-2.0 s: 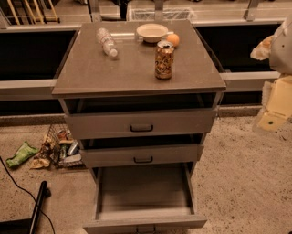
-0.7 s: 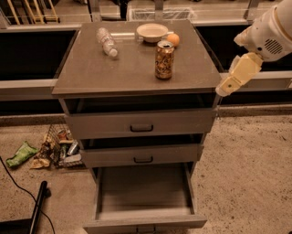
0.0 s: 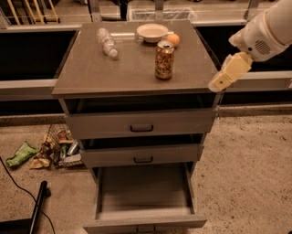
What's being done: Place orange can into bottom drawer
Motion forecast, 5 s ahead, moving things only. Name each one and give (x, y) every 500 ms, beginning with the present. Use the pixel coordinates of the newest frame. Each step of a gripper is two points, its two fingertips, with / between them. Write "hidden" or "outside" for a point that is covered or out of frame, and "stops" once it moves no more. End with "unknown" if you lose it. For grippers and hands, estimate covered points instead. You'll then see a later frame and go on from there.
orange can: (164, 60) (164, 60) (164, 60) (164, 60) (164, 60) (164, 60) (164, 60) (164, 57) (165, 54) (162, 49) (161, 52)
robot gripper: (211, 88)/(229, 41) (195, 76)/(216, 38) (183, 68)/(205, 35) (174, 62)/(196, 33) (162, 58)/(184, 32) (158, 60)/(179, 34) (154, 59)/(168, 38) (155, 54)/(166, 37) (156, 49)/(164, 36) (155, 45)/(163, 30) (154, 48)/(160, 32)

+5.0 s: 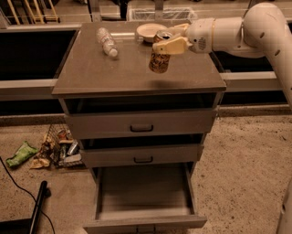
orange can: (161, 52) (150, 68) (140, 93) (141, 97) (146, 112) (152, 132) (152, 148) (151, 153) (148, 166) (143, 180) (136, 190)
robot gripper: (154, 48)/(160, 32) (143, 66)/(147, 46) (133, 93)/(135, 71) (134, 97)/(135, 75) (138, 114)/(140, 91) (145, 136)/(147, 113) (146, 152)/(149, 131) (145, 157)/(147, 135) (142, 170)/(144, 150) (137, 184)/(141, 165) (130, 193)/(135, 175)

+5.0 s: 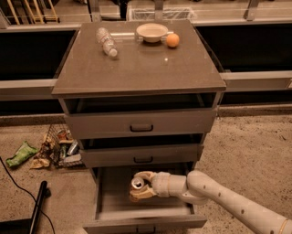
orange can: (136, 190) (138, 190) (141, 191) (142, 191) stops
robot gripper: (130, 193)/(135, 175) (132, 194)/(136, 176) (135, 194)/(139, 178) (137, 194)/(141, 180) (137, 195)/(141, 181) (137, 197)/(141, 182) (137, 198)/(141, 184) (137, 199)/(142, 183) (138, 201)/(144, 181) (138, 204)/(146, 178) (145, 208)/(151, 177)

